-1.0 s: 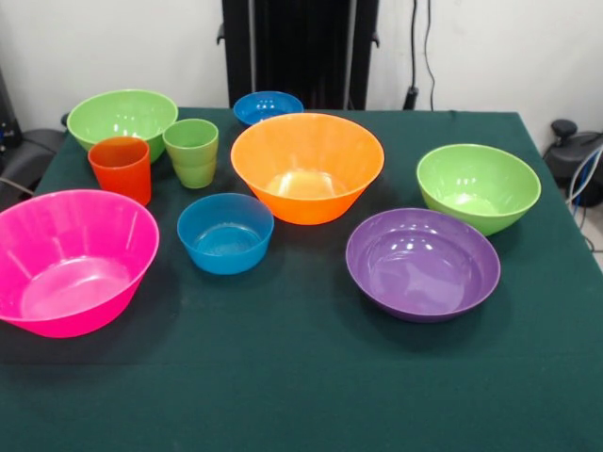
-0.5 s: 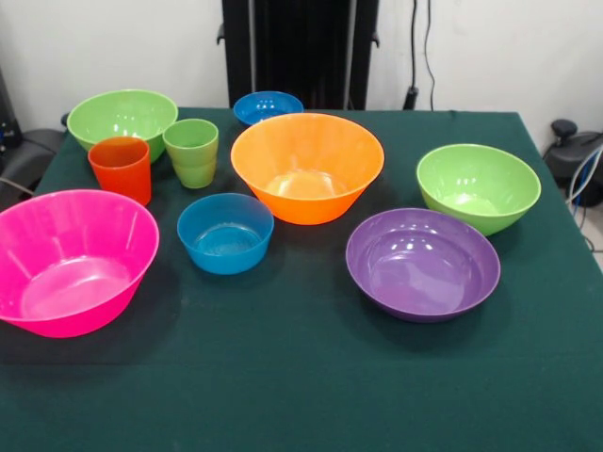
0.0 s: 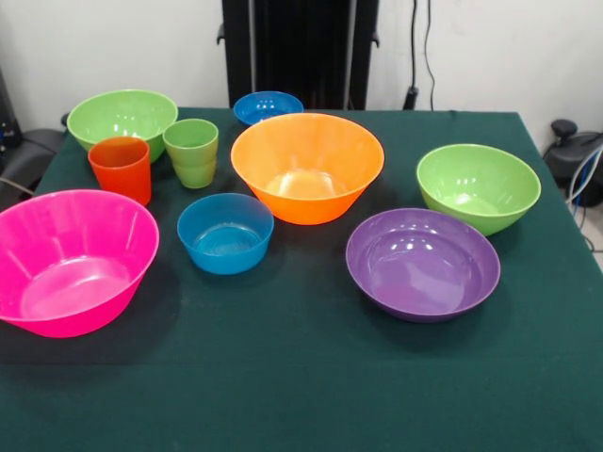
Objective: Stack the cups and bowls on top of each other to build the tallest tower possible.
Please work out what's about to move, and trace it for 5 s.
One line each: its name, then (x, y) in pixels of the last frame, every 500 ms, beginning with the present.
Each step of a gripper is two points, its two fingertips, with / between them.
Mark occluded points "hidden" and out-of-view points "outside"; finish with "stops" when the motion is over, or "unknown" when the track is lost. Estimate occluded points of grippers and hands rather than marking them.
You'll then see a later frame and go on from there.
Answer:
pink bowl: hidden (423, 8) (413, 43) (401, 96) (400, 125) (410, 126) (424, 107) (424, 83) (419, 88) (417, 105) (423, 119)
orange bowl: (307, 168) (307, 168) (307, 168) (307, 168) (323, 160) (333, 155) (324, 154) (299, 167) (301, 168) (298, 169) (295, 169)
translucent light blue bowl: (225, 234) (225, 234) (225, 234) (225, 234) (225, 234) (225, 234) (222, 235) (210, 240) stops
gripper: outside outside (490, 26)/(490, 26) (475, 91)/(475, 91) (479, 118)/(479, 118) (487, 108)/(487, 108) (499, 77)/(499, 77) (496, 37)/(496, 37) (493, 50)/(493, 50) (491, 84)/(491, 84) (499, 100)/(499, 100)

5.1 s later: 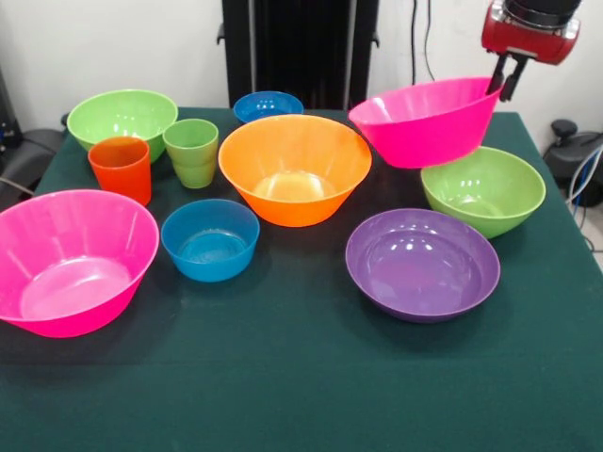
pink bowl: (426, 121) (452, 115) (472, 110) (475, 116) (475, 120) (483, 127) (475, 141) (493, 155) (502, 161) (509, 168) (510, 165)
green bowl: (482, 191) (484, 192) (484, 192) (484, 193) (483, 188) (489, 193) (480, 184) (490, 189) (497, 195) stops
gripper: (502, 101)/(502, 101) (530, 95)/(530, 95) (548, 89)/(548, 89) (549, 108)/(549, 108) (543, 134)/(543, 134) (554, 146)/(554, 146) (553, 152)/(553, 152) (572, 160)/(572, 160) (585, 164)/(585, 164) outside/(579, 164) (601, 168)/(564, 164)

